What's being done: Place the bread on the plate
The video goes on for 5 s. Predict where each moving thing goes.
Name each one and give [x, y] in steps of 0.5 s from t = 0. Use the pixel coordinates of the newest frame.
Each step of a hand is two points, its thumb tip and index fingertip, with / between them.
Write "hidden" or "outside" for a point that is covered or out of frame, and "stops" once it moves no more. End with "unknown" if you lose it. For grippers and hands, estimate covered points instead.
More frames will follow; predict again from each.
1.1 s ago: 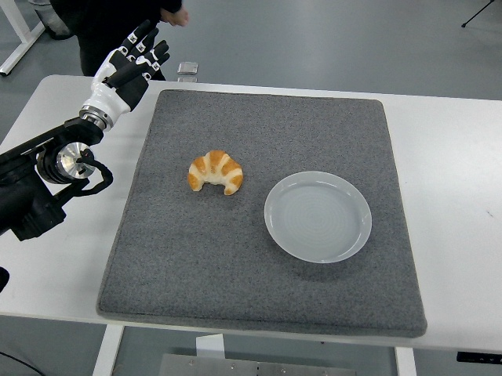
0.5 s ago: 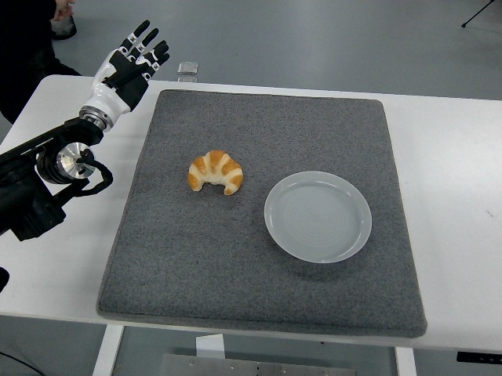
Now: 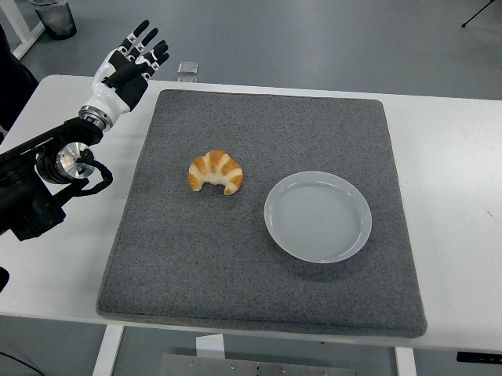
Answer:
croissant: [216, 171] [216, 171] [216, 171] [216, 171] [216, 171] [216, 171] [216, 171] [217, 172] [218, 166] [214, 143] [193, 102]
black and white robot hand: [167, 46]/[147, 21] [168, 46]/[148, 21] [179, 10]/[159, 0] [259, 64]/[267, 1] [212, 142]/[243, 81] [207, 180]/[234, 125] [218, 191]/[241, 140] [225, 194]/[247, 150] [227, 183]/[245, 162] [225, 157]/[241, 137] [205, 115]/[221, 96]

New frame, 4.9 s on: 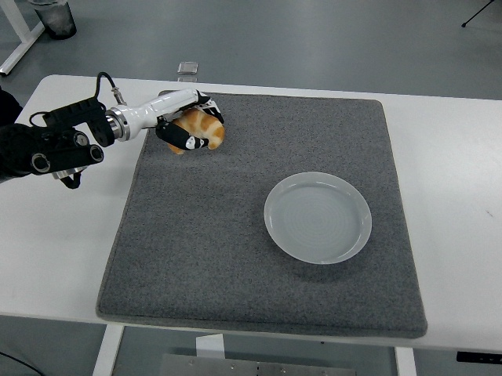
croissant: [197, 130] [184, 3] [336, 64] [356, 167] [339, 205] [322, 212] [325, 209] [335, 203] [321, 204] [316, 205] [315, 207]
black and white robot hand: [208, 143]/[224, 122] [198, 15]/[217, 1] [345, 86]/[377, 65] [364, 186]/[393, 169] [346, 222]/[372, 206] [330, 229]/[353, 212] [328, 229]/[352, 201] [327, 227]/[361, 165] [330, 174]/[355, 106] [303, 66]/[305, 0] [214, 0]/[196, 0]

